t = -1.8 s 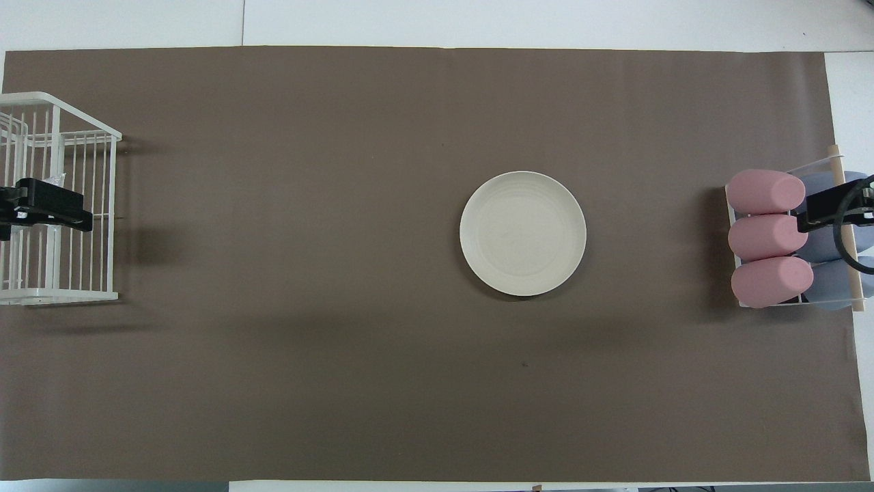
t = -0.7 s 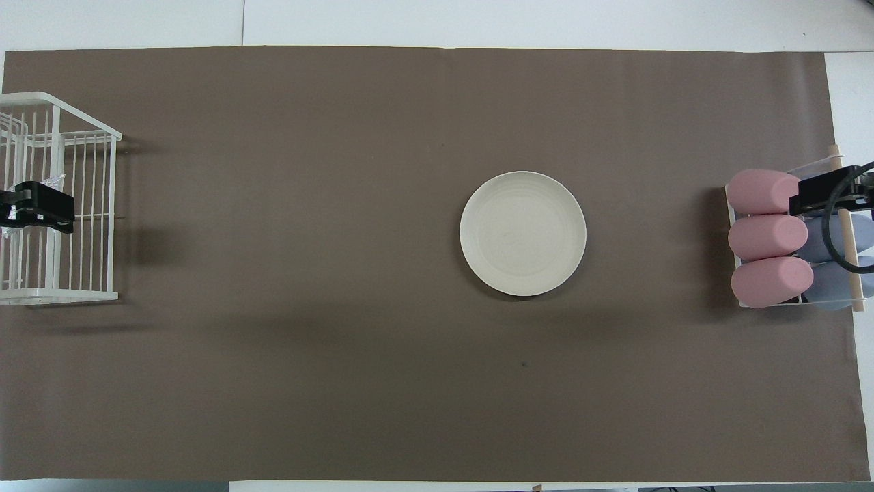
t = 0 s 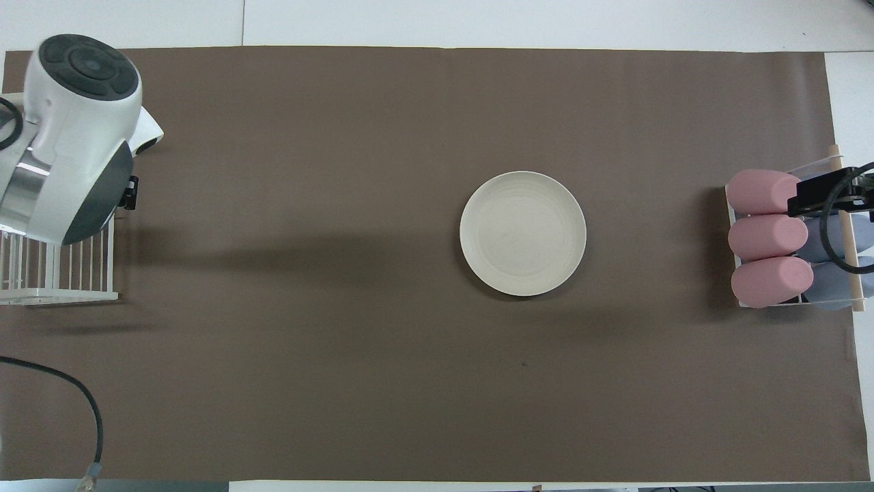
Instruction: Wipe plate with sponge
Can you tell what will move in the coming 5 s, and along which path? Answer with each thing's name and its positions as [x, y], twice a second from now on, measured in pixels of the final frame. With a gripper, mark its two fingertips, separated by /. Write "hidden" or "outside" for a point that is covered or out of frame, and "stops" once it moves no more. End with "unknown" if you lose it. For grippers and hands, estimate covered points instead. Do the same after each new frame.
silver mesh sponge: hidden [27, 208] [27, 208] [27, 208] [28, 208] [71, 219] [146, 222] [198, 211] [274, 237] [337, 286] [384, 331]
robot's left gripper: [101, 204]/[24, 191] [92, 188]/[22, 167] [83, 189]/[12, 168] [70, 191]/[14, 175] [41, 186]/[38, 185] [69, 190]/[65, 190] [145, 196]/[142, 197] [188, 174]/[186, 176] [247, 212]/[247, 214] [306, 241]/[306, 242] [365, 308]/[365, 308]
robot's right gripper: [866, 213]/[790, 209] [863, 219]/[787, 207] [833, 231]/[762, 198] [811, 238]/[748, 192] [808, 241]/[747, 191] [768, 252]/[717, 191] [719, 275]/[682, 204] [676, 289]/[647, 214] [675, 292]/[645, 217] [667, 298]/[635, 224] [612, 304]/[588, 227]

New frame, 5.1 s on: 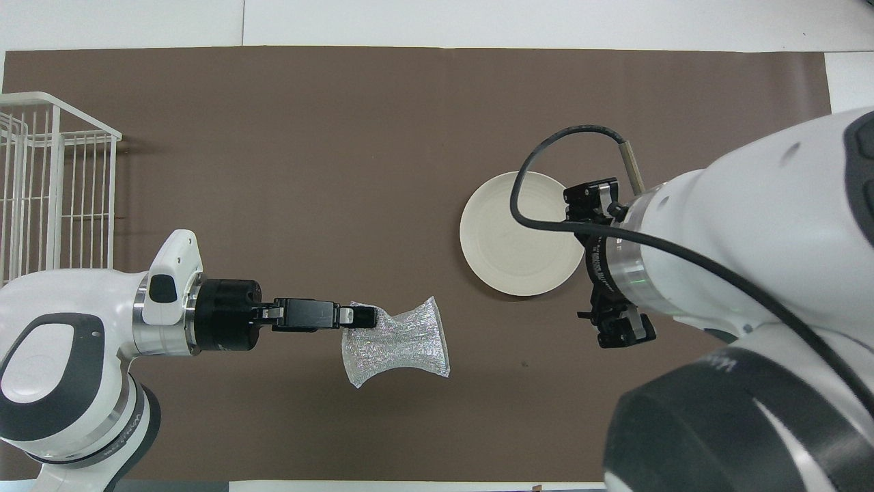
silver mesh sponge: [395, 343] [392, 343] [391, 343] [389, 343] [385, 343] [379, 344] [382, 344] [422, 310] [482, 259] [494, 256] [532, 253]
robot's left gripper: [371, 314]/[371, 314] [370, 314]/[370, 314] [368, 314]/[368, 314] [366, 313]/[366, 314] [365, 315]/[365, 315] [367, 319]/[367, 319] [362, 318]/[363, 321] [354, 324]/[349, 331] [337, 341]/[308, 338] [304, 323]/[260, 314] [267, 292]/[222, 288]
robot's right gripper: [582, 308]/[563, 229] [490, 365]/[479, 284] [435, 390]/[425, 312] [419, 385]/[410, 310] [409, 372]/[401, 312] [404, 344]/[402, 335] [407, 341]/[405, 334] [500, 273]/[498, 267] [490, 252]/[488, 248] [496, 262]/[494, 257] [533, 252]/[531, 248]

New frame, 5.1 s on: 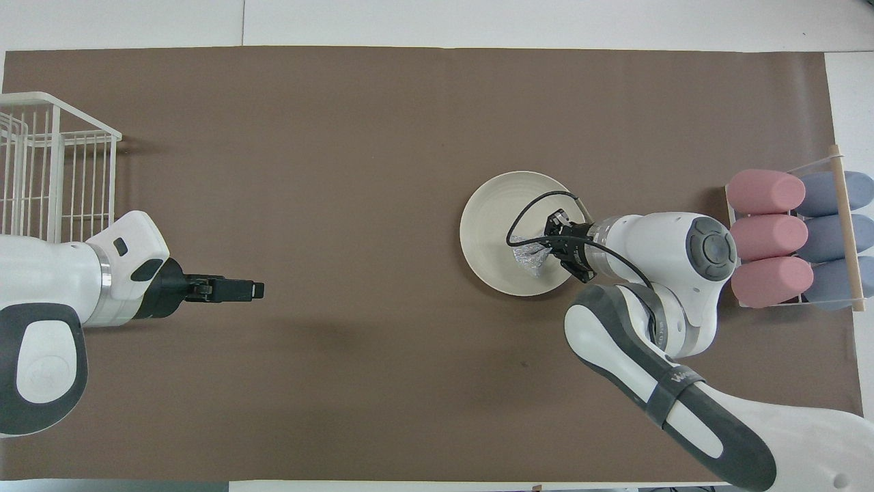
silver mesh sponge: [537, 253] [533, 251] [488, 267] [520, 252] [507, 252] [480, 254] [447, 251] [423, 262] [407, 277] stops
robot's left gripper: [261, 289]/[216, 286] [253, 285]/[208, 283] [253, 285]/[208, 283] [253, 284]/[208, 283] [253, 284]/[208, 283] [253, 284]/[208, 284] [269, 281]/[224, 290] [322, 258]/[297, 284] [315, 249]/[309, 283] [368, 250]/[361, 289] [396, 263]/[392, 282]
robot's right gripper: [541, 248]/[539, 245] [541, 246]/[539, 242] [501, 260]/[499, 256] [554, 236]/[552, 232] [511, 253]/[510, 249] [484, 254]/[483, 249] [468, 253]/[467, 248] [448, 271]/[447, 264] [437, 283]/[436, 276] stops

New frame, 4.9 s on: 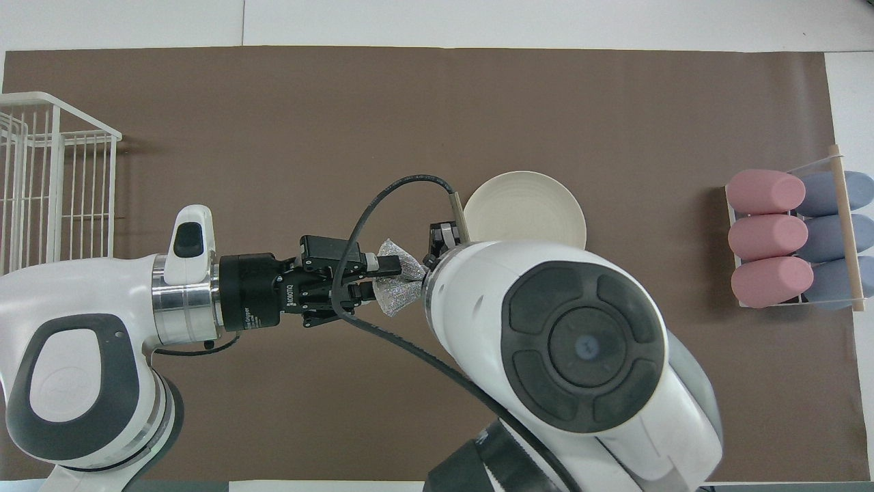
silver mesh sponge: [407, 277] [411, 276] [420, 274] [401, 272] [363, 276] [308, 293] [241, 306] hidden hidden [14, 206] hidden
robot's left gripper: [395, 261]/[389, 285] [396, 271]/[396, 274] [396, 271]/[395, 274] [377, 267]/[376, 269] [346, 268]/[344, 270] [285, 279]/[282, 280] [199, 289]/[195, 290] [107, 260]/[102, 260] [33, 233]/[28, 232] [29, 200]/[25, 199] [27, 198]/[23, 196]
robot's right gripper: [436, 284]/[435, 277] [439, 290]/[435, 267] [519, 284]/[475, 225] [645, 229]/[579, 197] [747, 203]/[676, 191] [826, 207]/[754, 199] [852, 208]/[778, 206] [833, 194]/[758, 195] [835, 194]/[760, 195] [836, 196]/[761, 197] [833, 207]/[759, 208]

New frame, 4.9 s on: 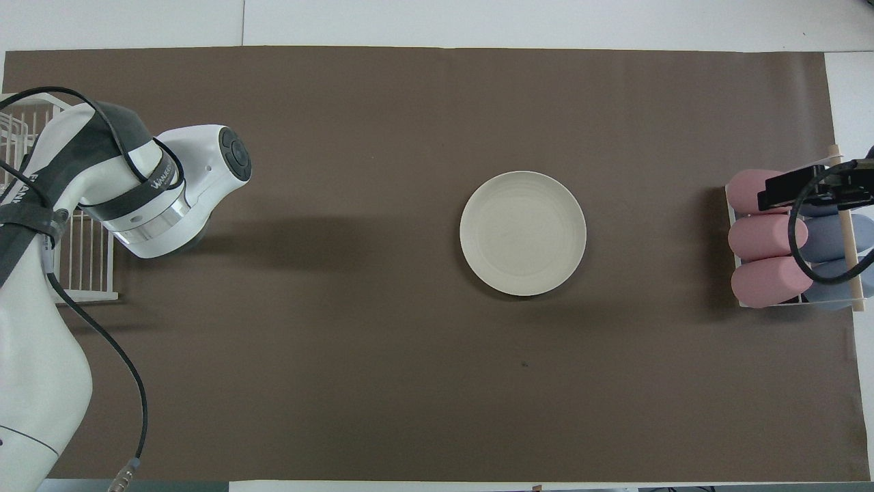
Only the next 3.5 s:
robot's left gripper: [20, 196]/[16, 194] [42, 204]/[38, 203] [67, 206]/[21, 193] [79, 207]/[14, 189] [45, 204]/outside [62, 223]/outside [93, 230]/[16, 252] [113, 217]/[37, 237]

